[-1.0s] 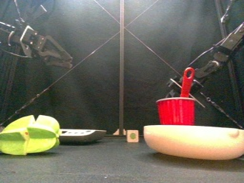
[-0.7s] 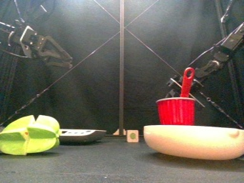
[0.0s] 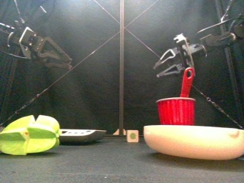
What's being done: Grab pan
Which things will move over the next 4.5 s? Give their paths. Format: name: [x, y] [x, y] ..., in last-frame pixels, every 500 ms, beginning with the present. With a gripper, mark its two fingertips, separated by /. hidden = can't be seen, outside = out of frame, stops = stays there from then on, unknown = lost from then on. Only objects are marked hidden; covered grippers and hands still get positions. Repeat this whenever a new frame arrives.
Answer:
robot's right gripper: [156, 60]/[160, 72] [144, 42]/[149, 58] [145, 39]/[150, 58] [185, 70]/[183, 86] [191, 110]/[188, 115] [186, 124]/[183, 123] [182, 124]/[180, 123] [183, 134]/[182, 131] [184, 135]/[183, 132] [183, 132]/[183, 132]

